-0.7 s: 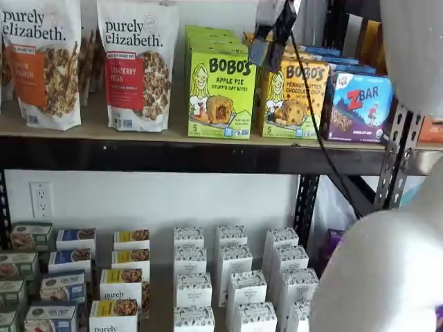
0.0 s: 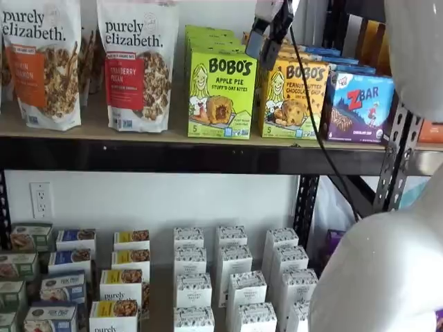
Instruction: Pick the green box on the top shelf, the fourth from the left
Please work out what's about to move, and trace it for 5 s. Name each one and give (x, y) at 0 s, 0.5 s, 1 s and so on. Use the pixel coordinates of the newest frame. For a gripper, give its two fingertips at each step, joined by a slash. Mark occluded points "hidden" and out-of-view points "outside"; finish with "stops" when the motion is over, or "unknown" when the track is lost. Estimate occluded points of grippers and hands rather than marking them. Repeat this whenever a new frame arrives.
black two-finger gripper: (266, 68)/(251, 56) (257, 67)/(245, 51) (249, 66)/(238, 45) (242, 65)/(234, 43) (239, 64)/(232, 44) (239, 68)/(232, 47) (240, 73)/(232, 50) (241, 78)/(233, 53) (240, 82)/(234, 55) (240, 85)/(234, 57) (240, 87)/(235, 61)

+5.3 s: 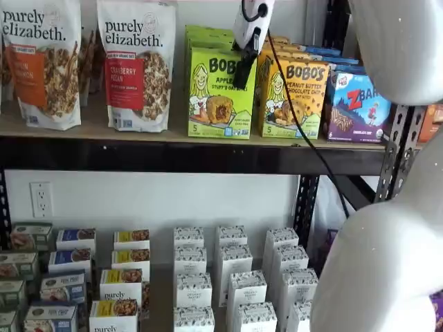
green Bobo's apple pie box: (221, 94) (220, 94) (220, 93) (220, 91) (219, 90) (221, 90) (227, 88) (236, 93) (245, 98) (253, 104) (261, 114)
black two-finger gripper: (239, 88)/(235, 65) (238, 87)/(235, 71) (236, 86)/(235, 74) (235, 85)/(234, 73) (235, 84)/(234, 72) (237, 83)/(236, 71) (244, 79)/(243, 67) (253, 83)/(251, 71) (263, 87)/(260, 75) (272, 93)/(269, 79) (279, 103)/(276, 90)

